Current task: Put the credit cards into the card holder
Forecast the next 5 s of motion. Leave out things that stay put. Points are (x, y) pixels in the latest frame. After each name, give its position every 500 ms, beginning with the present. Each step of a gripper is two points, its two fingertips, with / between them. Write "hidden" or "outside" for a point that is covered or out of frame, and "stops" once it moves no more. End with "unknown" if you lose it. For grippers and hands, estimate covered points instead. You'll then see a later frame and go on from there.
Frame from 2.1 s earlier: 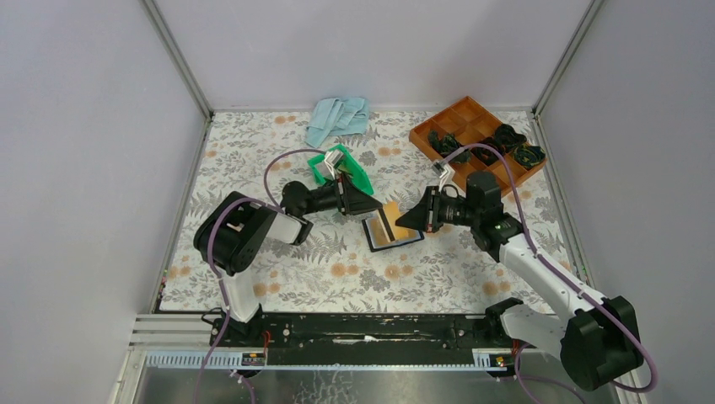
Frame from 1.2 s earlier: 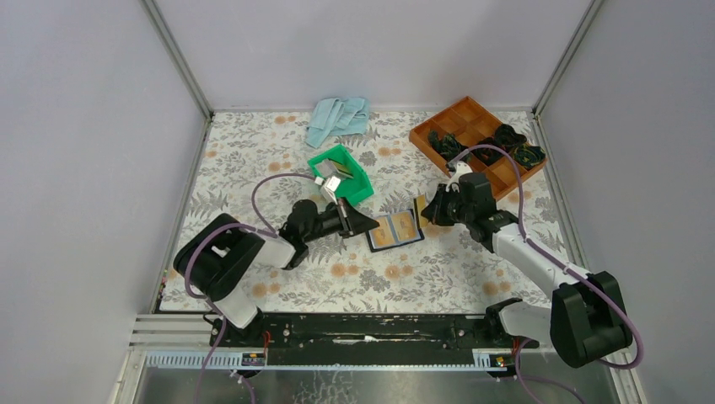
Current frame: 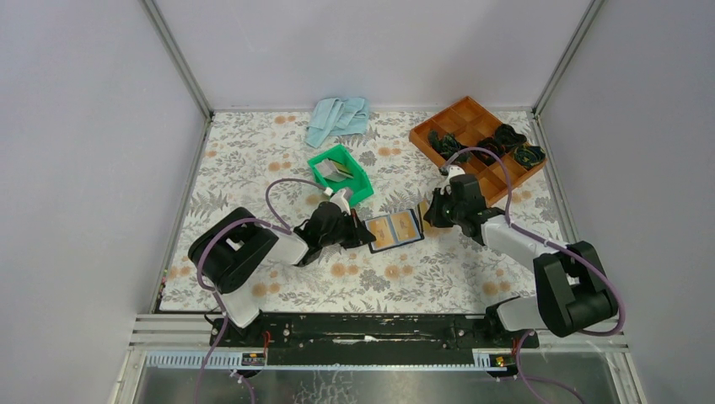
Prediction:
gold credit card with black stripe: (429, 217) (426, 217) (426, 217) (426, 217) (427, 218) (423, 219) (411, 220) (399, 221) (393, 223) (390, 225) (388, 226)
robot's right gripper: (426, 217)/(426, 217) (423, 218)/(423, 218) (423, 215)/(423, 215) (424, 215)/(424, 215) (424, 217)/(424, 217) (421, 221)/(421, 221) (411, 224)/(411, 224) (398, 223)/(398, 223) (390, 224)/(390, 224) (386, 226)/(386, 226) (385, 228)/(385, 228)

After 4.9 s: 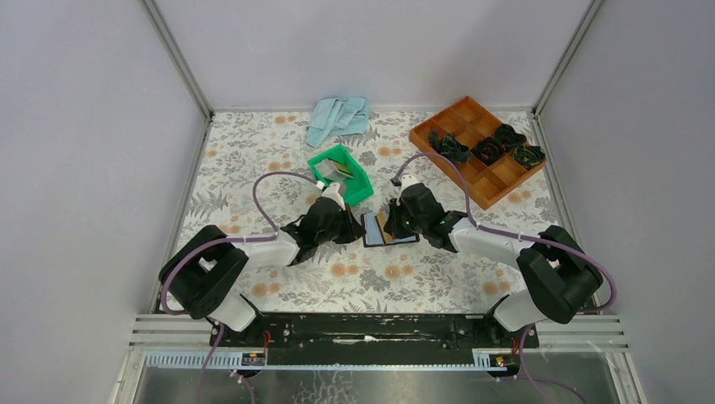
gold credit card with black stripe: (388, 227) (387, 223) (395, 220) (401, 220) (401, 223) (402, 225) (400, 226) stops
robot's right gripper: (385, 228)/(385, 228) (385, 225)/(385, 225) (388, 221)/(388, 221) (400, 220)/(400, 220) (399, 224)/(399, 224) (401, 225)/(401, 225) (398, 227)/(398, 227) stops

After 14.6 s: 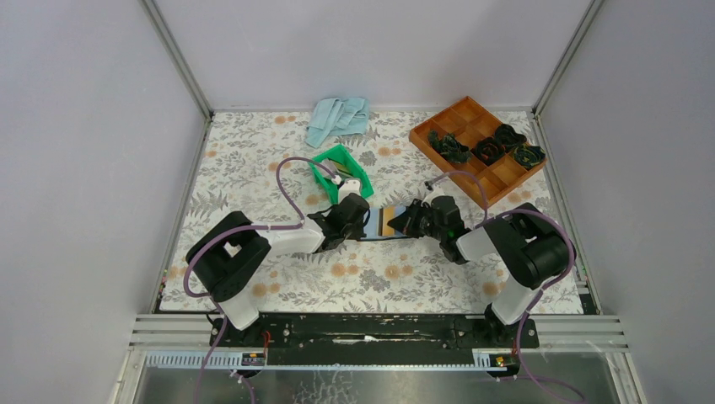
robot's right gripper: (389, 223)/(389, 223) (383, 224)/(389, 225) (390, 225)/(396, 226) (396, 224)/(396, 224) (395, 224)/(395, 224) (391, 223)/(391, 223) (388, 222)/(388, 222) (385, 223)/(385, 223) (383, 222)/(383, 222) (384, 214)/(391, 214) (403, 234)/(414, 235)

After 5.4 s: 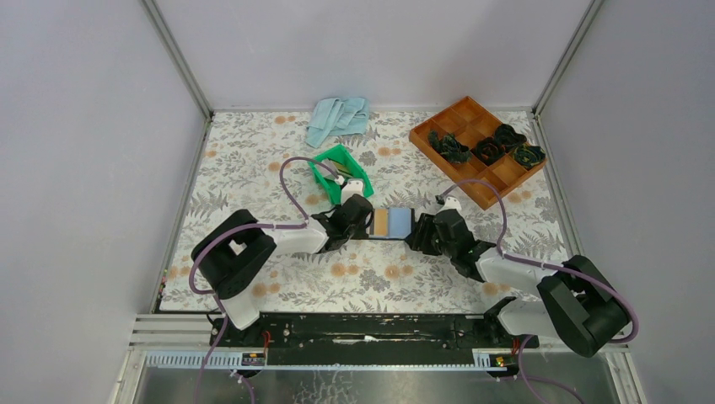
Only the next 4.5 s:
robot's left gripper: (363, 228)/(363, 228) (363, 228)/(363, 228) (363, 228)/(363, 228) (363, 227)/(363, 227) (363, 227)/(363, 227) (363, 227)/(363, 227) (354, 230)/(357, 230) (344, 233)/(354, 231) (352, 239)/(363, 233) (356, 237)/(365, 229)
robot's right gripper: (407, 238)/(419, 240) (407, 230)/(418, 233) (405, 231)/(415, 235) (406, 234)/(415, 238) (406, 233)/(412, 237) (405, 226)/(405, 226) (405, 224)/(405, 224) stops

